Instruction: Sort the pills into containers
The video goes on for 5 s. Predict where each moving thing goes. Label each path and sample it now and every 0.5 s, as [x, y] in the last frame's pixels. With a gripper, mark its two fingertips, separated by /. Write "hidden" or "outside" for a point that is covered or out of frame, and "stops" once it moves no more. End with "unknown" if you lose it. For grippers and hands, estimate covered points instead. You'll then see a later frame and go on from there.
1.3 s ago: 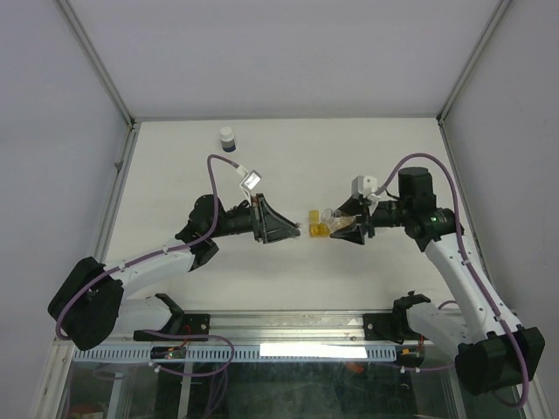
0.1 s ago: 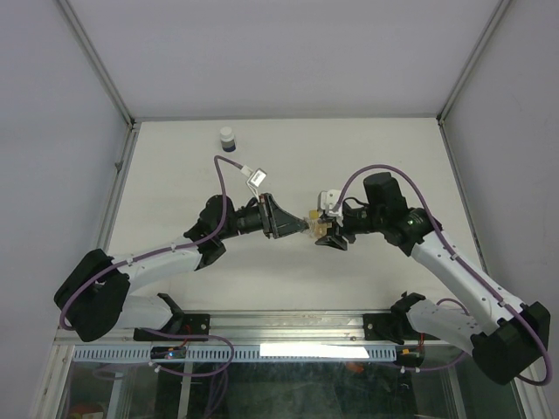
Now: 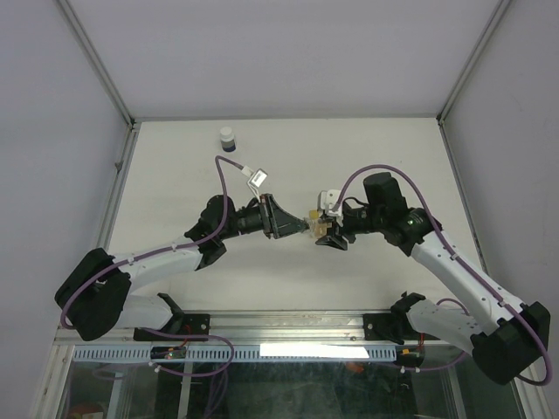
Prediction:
robot's left gripper: [305, 224]/[309, 225] [307, 225]/[312, 227] [311, 228]/[316, 231] [315, 231]/[316, 242] [306, 219]/[312, 247] [282, 221]/[291, 243] [285, 214]/[299, 222] [299, 222]/[311, 229] [308, 224]/[316, 229] [311, 226]/[316, 230] [313, 229]/[317, 238]
robot's right gripper: [316, 241]/[317, 223] [316, 242]/[317, 225] [318, 246]/[320, 229] [319, 252]/[320, 236] [315, 249]/[315, 233] [316, 248]/[316, 232] [318, 245]/[318, 229] [318, 245]/[318, 229] [318, 245]/[318, 229] [318, 246]/[318, 230] [319, 250]/[319, 234]

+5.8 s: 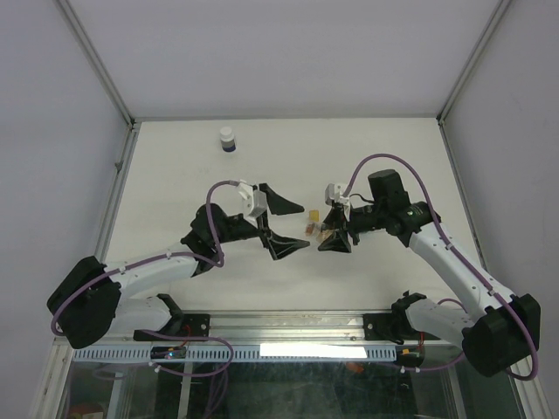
robot's left gripper: [304, 209]/[310, 241] [302, 214]/[313, 225] [306, 223]/[319, 230] [315, 229]/[321, 235] [314, 220]/[323, 252] [291, 225]/[304, 243] [304, 221]/[319, 230] [313, 226]/[320, 231] [316, 230]/[319, 241] [318, 218]/[317, 252] [295, 214]/[302, 236]

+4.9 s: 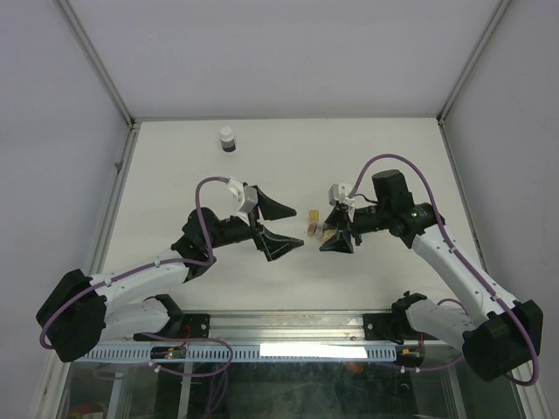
robot's left gripper: [296, 212]/[303, 240] [303, 219]/[315, 229] [311, 226]/[318, 231] [315, 227]/[320, 235] [315, 209]/[314, 245] [292, 210]/[300, 230] [301, 216]/[316, 228] [310, 222]/[322, 232] [317, 229]/[321, 235] [313, 214]/[316, 251] [296, 221]/[303, 242]

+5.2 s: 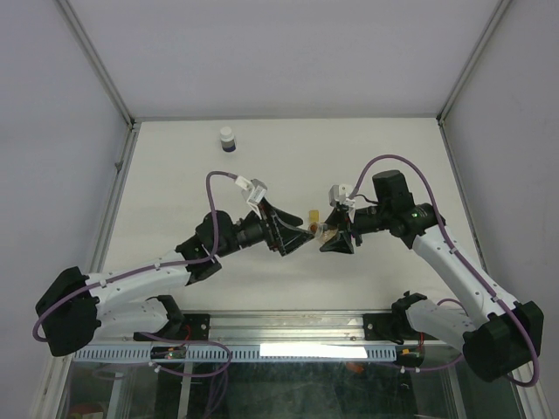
robot's left gripper: [302, 220]/[313, 232] [316, 227]/[321, 232] [322, 235]/[321, 247] [318, 220]/[317, 255] [305, 222]/[315, 241] [295, 221]/[302, 238] [297, 223]/[301, 239] [295, 226]/[297, 237] [301, 226]/[307, 238] [307, 225]/[318, 233] [316, 227]/[322, 231]

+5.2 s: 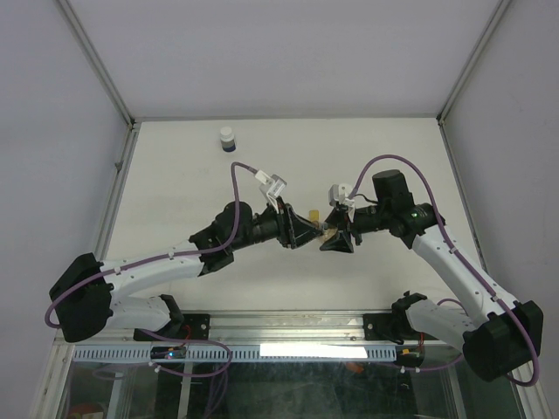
clear pill bottle: [326, 232] [324, 231] [324, 230] [325, 230] [325, 230] [325, 230] [324, 230] [325, 230] [325, 230] [325, 230] [292, 217]
clear bottle cap with orange centre: [316, 229] [315, 228] [315, 227] [316, 227] [317, 226] [316, 226] [315, 226] [315, 226] [317, 225] [317, 226] [283, 212]
robot's left gripper: [317, 227]/[323, 232] [312, 216]/[320, 248] [297, 216]/[311, 234] [308, 219]/[320, 230] [314, 223]/[323, 232] [317, 226]/[322, 234] [304, 223]/[313, 253] [305, 216]/[320, 234] [312, 220]/[323, 229] [317, 222]/[324, 229] [294, 213]/[302, 219]
robot's right gripper: [319, 246]/[319, 230] [319, 246]/[319, 230] [319, 246]/[319, 230] [319, 246]/[319, 229] [319, 246]/[319, 229] [320, 244]/[320, 228] [319, 246]/[319, 229] [319, 246]/[319, 229] [319, 246]/[319, 229] [319, 245]/[319, 228] [319, 250]/[320, 219]

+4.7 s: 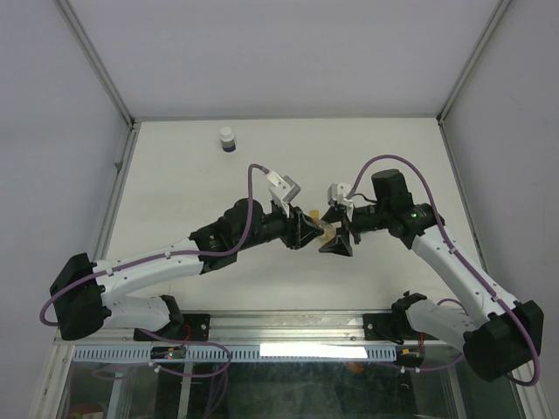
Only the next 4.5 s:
clear pill bottle: [325, 230] [270, 207] [242, 184] [214, 161] [208, 156] stops
clear bottle cap with orange centre: [317, 226] [261, 202] [236, 177] [211, 151] [205, 146] stops
robot's left gripper: [315, 221]/[322, 228] [256, 198]/[266, 200] [198, 157]/[207, 152] [195, 150]/[209, 145] [200, 147]/[224, 138] [252, 187]/[265, 193] [266, 215]/[275, 221] [284, 205]/[288, 206] [295, 205]/[299, 205] [308, 209]/[312, 210]
robot's right gripper: [319, 249]/[319, 223] [320, 249]/[322, 217] [320, 247]/[322, 215] [320, 247]/[322, 215] [320, 250]/[319, 218] [334, 246]/[332, 217] [351, 245]/[349, 216] [345, 240]/[343, 218] [343, 237]/[341, 221] [342, 235]/[341, 223]

